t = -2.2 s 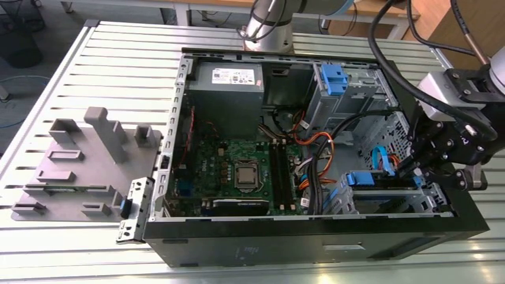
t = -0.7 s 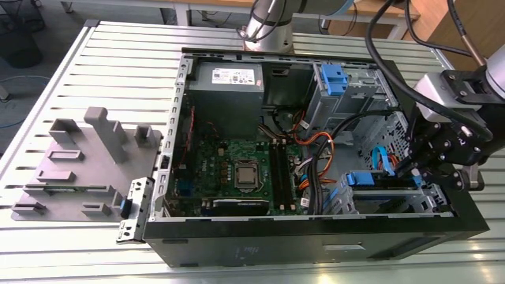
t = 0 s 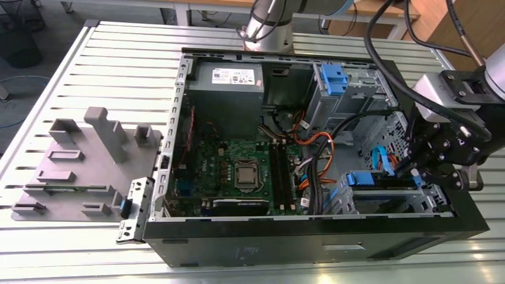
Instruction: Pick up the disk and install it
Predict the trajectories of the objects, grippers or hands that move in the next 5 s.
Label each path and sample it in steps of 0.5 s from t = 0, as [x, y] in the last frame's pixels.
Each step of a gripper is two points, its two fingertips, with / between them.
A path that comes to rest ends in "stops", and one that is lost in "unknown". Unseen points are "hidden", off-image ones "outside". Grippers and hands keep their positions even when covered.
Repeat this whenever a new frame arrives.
gripper: [404, 169]/[405, 173] [403, 169]/[405, 173] [402, 170]/[404, 174] [402, 170]/[403, 174] [401, 171]/[403, 175] [401, 171]/[403, 175] [400, 167]/[405, 179] [403, 164]/[408, 176] [408, 158]/[414, 171] stops

